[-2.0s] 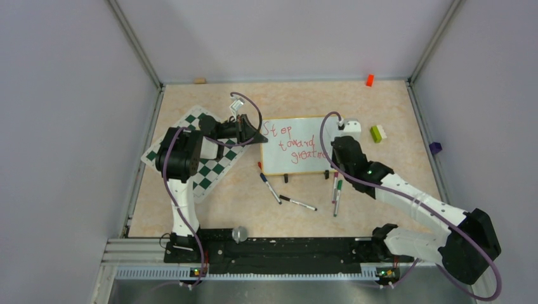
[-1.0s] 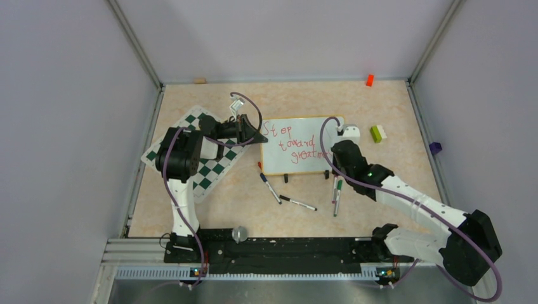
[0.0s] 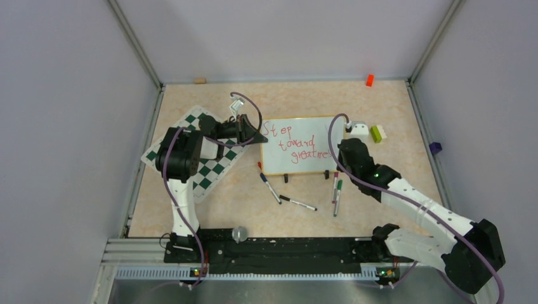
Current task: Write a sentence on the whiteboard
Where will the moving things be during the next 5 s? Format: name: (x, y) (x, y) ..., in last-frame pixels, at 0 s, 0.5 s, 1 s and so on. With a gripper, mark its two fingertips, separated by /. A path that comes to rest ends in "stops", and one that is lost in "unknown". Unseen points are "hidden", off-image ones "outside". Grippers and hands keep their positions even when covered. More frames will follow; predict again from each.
red marker: (345, 150) (345, 149) (344, 148) (344, 149) (344, 149) (342, 151) (347, 159) (349, 159) (351, 158) stops
robot's left gripper: (268, 139)/(268, 139) (268, 139)/(268, 139) (268, 138)/(268, 139) (268, 138)/(268, 139) (268, 138)/(268, 139) (268, 139)/(268, 139) (268, 138)/(267, 139) (264, 139)/(264, 145) (247, 134)/(256, 145) (219, 144)/(237, 144) (220, 156)/(230, 145)

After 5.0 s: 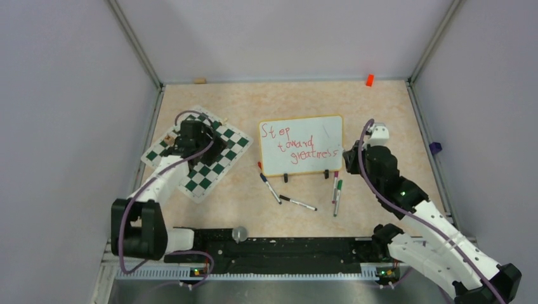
red marker: (355, 157) (353, 156) (353, 156) (351, 156) (341, 156) (330, 159) (330, 159) (334, 163) stops
red marker cap: (260, 165) (260, 165) (260, 166) (258, 170) (248, 173) (240, 168) (246, 170) (269, 197) (281, 199) (277, 205) hidden
robot's left gripper: (221, 157)/(230, 146) (245, 157)/(256, 146) (249, 167)/(258, 159) (259, 167)/(259, 167) (240, 173)/(240, 173) (237, 168)/(237, 168) (245, 163)/(245, 163) (272, 197)/(272, 197) (270, 197)/(281, 206) (268, 198)/(277, 206) (267, 201)/(276, 211)
robot's right gripper: (346, 152)/(348, 152) (345, 151)/(347, 151) (345, 151)/(347, 151) (345, 151)/(347, 151) (330, 152)/(332, 151) (319, 156)/(321, 155) (319, 156)/(320, 156) (324, 160)/(326, 160) stops

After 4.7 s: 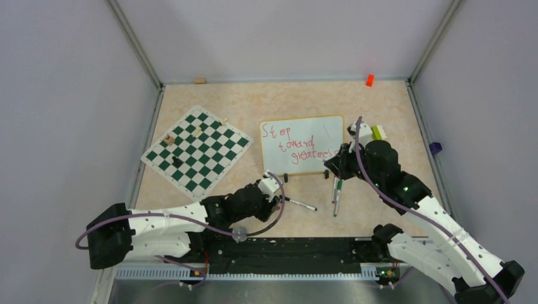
red marker: (335, 164) (336, 164) (330, 176) (319, 190) (313, 197) (312, 198) stops
red marker cap: (276, 207) hidden hidden (282, 201) (285, 201) stops
robot's left gripper: (268, 199)/(276, 208) (269, 201)/(277, 211) (281, 207)/(281, 207) (286, 199)/(286, 199) (287, 200)/(287, 200) stops
robot's right gripper: (326, 162)/(328, 161) (327, 162)/(328, 162) (325, 171)/(326, 171) (313, 190)/(314, 189) (307, 199)/(308, 198) stops

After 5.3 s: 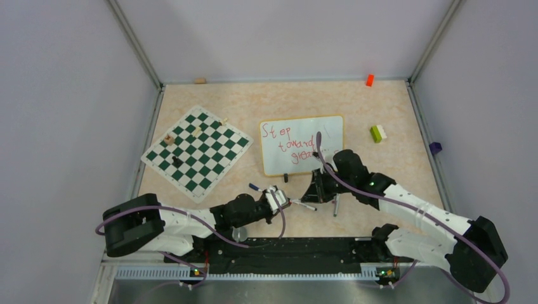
red marker: (307, 200) (307, 199) (308, 198) (308, 199) (307, 202) (310, 204) (316, 206) (322, 206) hidden hidden (309, 190)
robot's left gripper: (289, 203)/(289, 203) (289, 203)/(289, 203) (289, 203)/(289, 203) (289, 203)/(289, 203) (289, 203)/(289, 203) (294, 211)/(294, 211) (302, 211)/(302, 211) (320, 210)/(320, 210) (321, 210)/(321, 210) (315, 207)/(315, 207) (296, 185)/(302, 190)
robot's right gripper: (302, 199)/(303, 199) (302, 200)/(303, 199) (304, 196)/(305, 196) (303, 199)/(304, 198) (303, 201)/(305, 201) (302, 207)/(303, 207) (306, 210)/(307, 209) (323, 207)/(325, 207) (322, 208)/(324, 208) (316, 205)/(318, 204) (304, 188)/(307, 187)

